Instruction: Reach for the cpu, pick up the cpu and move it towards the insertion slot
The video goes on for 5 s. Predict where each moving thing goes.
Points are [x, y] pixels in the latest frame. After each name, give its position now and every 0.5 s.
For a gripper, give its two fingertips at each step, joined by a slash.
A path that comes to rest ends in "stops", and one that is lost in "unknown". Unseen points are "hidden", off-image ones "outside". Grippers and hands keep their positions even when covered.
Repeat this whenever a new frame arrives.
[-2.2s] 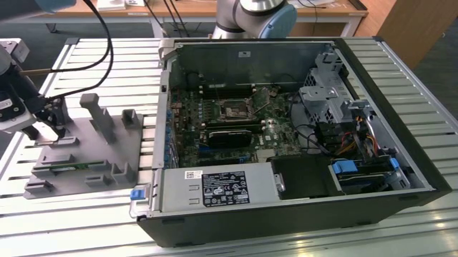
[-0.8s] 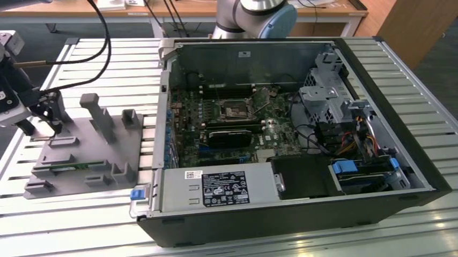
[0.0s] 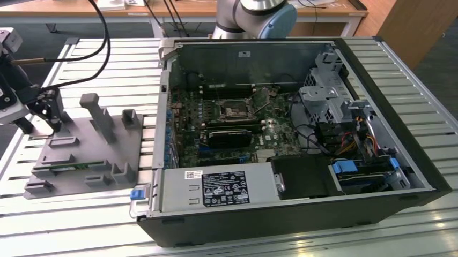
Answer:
silver square CPU: [40, 128] [39, 126] [38, 125] [37, 123] [36, 122] [35, 121] [34, 121] stops
gripper: [59, 126]/[34, 128] [58, 126]/[34, 128] [57, 125]/[33, 127] [56, 123]/[32, 125] [55, 121]/[30, 123] [54, 120]/[29, 121] [53, 119]/[28, 121] stops

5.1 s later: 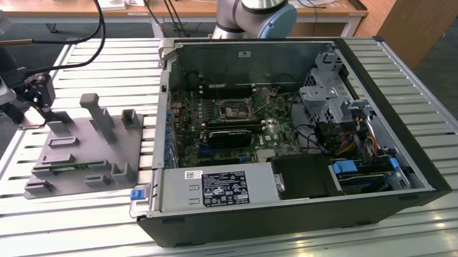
silver square CPU: [32, 119] [32, 118] [31, 117] [30, 116] [29, 115] [27, 114] [26, 112] [23, 110] [21, 108] [19, 106] [17, 104]
gripper: [51, 116]/[25, 118] [50, 116]/[25, 117] [50, 115]/[24, 117] [49, 113]/[23, 115] [48, 112]/[22, 114] [47, 111]/[20, 113] [45, 109]/[19, 111] [44, 107]/[17, 109] [42, 106]/[15, 108] [41, 104]/[13, 106] [39, 101]/[11, 103]

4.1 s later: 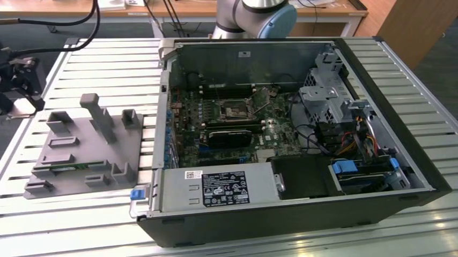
silver square CPU: [21, 108] [19, 105] [17, 103] [14, 101] [12, 97] [8, 93] [5, 89] [3, 86] [1, 82] [0, 79] [2, 77]
gripper: [42, 105]/[15, 107] [40, 103]/[13, 105] [38, 101]/[11, 103] [36, 98]/[8, 100] [34, 95]/[5, 97] [31, 91]/[2, 93] [27, 87]/outside [24, 83]/outside [22, 80]/outside [19, 76]/outside [18, 73]/outside

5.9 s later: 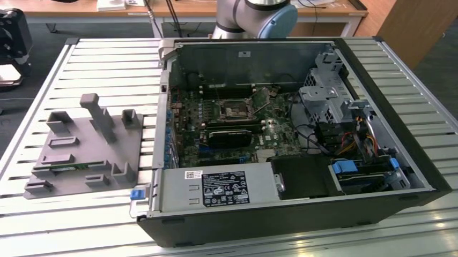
silver square CPU: [6, 75] [7, 72] [9, 69] [10, 67] [13, 64] [19, 63] [25, 63] [29, 63] [34, 62] [37, 62] [40, 62]
gripper: [28, 72]/outside [33, 71]/[2, 72] [36, 69]/[5, 71] [34, 64]/[1, 65] [35, 61]/[2, 62] [41, 60]/[8, 61] [47, 60]/[15, 61] [52, 59]/[20, 61] [56, 59]/[24, 60] [59, 59]/[27, 60] [62, 59]/[31, 60]

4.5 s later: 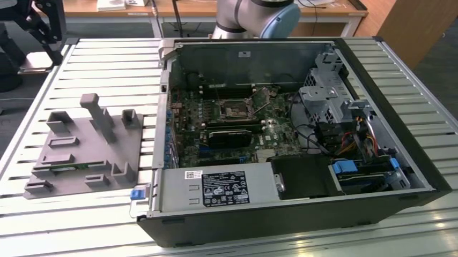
silver square CPU: [37, 62] [40, 62] [43, 62] [46, 61] [49, 61] [53, 61] [57, 61] [61, 61] [65, 61] [69, 61] [74, 61]
gripper: [59, 59]/[27, 60] [62, 59]/[31, 60] [65, 59]/[33, 60] [67, 59]/[36, 60] [71, 58]/[39, 60] [74, 58]/[43, 59] [78, 58]/[47, 59] [82, 58]/[51, 59] [86, 58]/[55, 59] [90, 58]/[59, 59] [94, 58]/[63, 59]

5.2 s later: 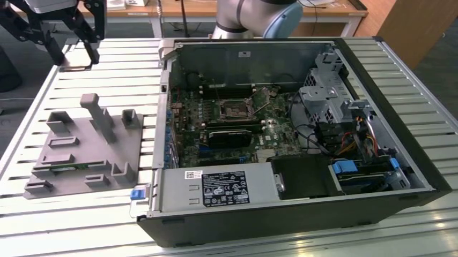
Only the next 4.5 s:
silver square CPU: [77, 61] [84, 60] [92, 60] [99, 60] [106, 60] [113, 60] [120, 60] [126, 60] [133, 59] [137, 59]
gripper: [96, 58]/[66, 59] [103, 58]/[73, 59] [111, 58]/[81, 58] [119, 57]/[89, 58] [126, 57]/[96, 58] [132, 57]/[103, 58] [138, 57]/[109, 58] [145, 57]/[116, 58] [151, 57]/[122, 57] [157, 56]/[129, 57]

